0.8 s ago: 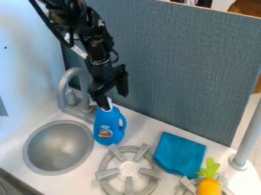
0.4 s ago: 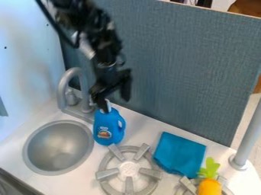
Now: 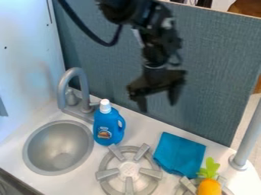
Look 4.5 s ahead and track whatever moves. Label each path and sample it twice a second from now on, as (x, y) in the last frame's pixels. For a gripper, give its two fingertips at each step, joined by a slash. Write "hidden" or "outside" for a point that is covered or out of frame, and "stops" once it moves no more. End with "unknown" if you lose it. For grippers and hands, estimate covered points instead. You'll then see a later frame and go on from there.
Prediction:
orange toy carrot: (210, 186) (210, 186) (210, 186) (210, 186) (210, 186) (188, 154) (166, 122) (142, 108) (128, 115) (125, 123)
blue detergent bottle: (108, 125) (108, 125) (108, 125) (108, 125) (108, 125) (108, 125) (108, 125) (108, 124) (103, 123) (94, 126)
black robot gripper: (144, 113)/(172, 105) (163, 147)/(194, 150) (183, 181)/(215, 193) (192, 193)/(223, 193) (196, 193)/(223, 193) (178, 164)/(200, 161) (160, 133)/(177, 127) (142, 120)/(154, 112) (130, 126)/(139, 116) (123, 136)/(137, 122)

